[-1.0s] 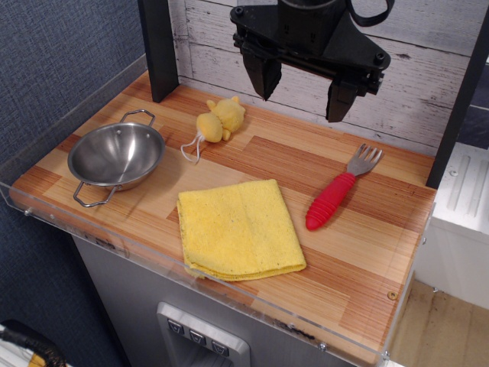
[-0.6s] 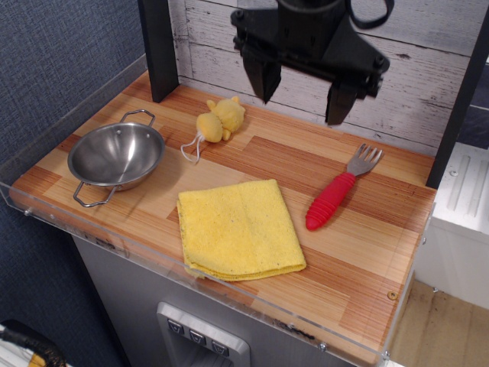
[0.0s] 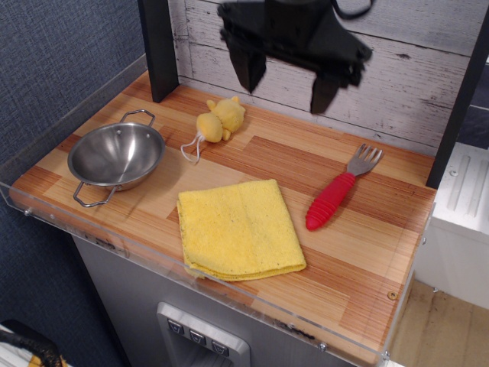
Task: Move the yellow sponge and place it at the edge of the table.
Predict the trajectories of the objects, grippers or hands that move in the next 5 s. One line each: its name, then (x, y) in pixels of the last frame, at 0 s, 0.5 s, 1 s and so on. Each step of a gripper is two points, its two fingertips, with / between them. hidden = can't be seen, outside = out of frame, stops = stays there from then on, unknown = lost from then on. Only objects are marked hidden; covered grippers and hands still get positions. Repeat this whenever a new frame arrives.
yellow plush toy: (220, 121) (220, 121) (220, 121) (219, 121) (216, 121) (205, 117) (218, 92) (231, 67) (257, 55) (311, 96) (353, 150)
black robot gripper: (250, 93)/(316, 114) (230, 80)/(290, 94) (214, 96)/(267, 108) (200, 109)/(248, 118) (188, 114)/(232, 122) (194, 113)/(219, 120) (210, 86)/(230, 92) (225, 60)/(241, 64) (252, 45)/(266, 49) (307, 86)/(323, 90) (349, 138)/(367, 144)

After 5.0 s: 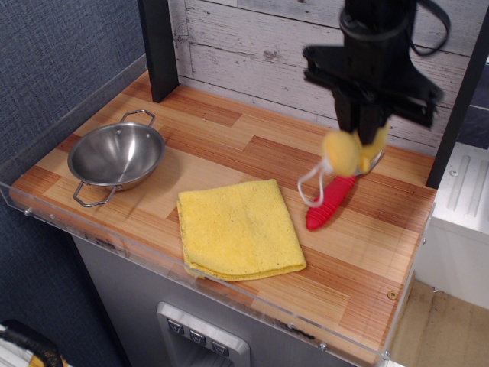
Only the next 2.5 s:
yellow plush toy: (353, 150) (343, 201) (338, 239) (340, 264) (338, 262) (339, 260)
black robot gripper: (349, 138)/(367, 144) (340, 191)/(357, 197) (336, 229)/(352, 236) (336, 253)/(356, 263) (322, 247)/(362, 268) (313, 222)/(372, 250)

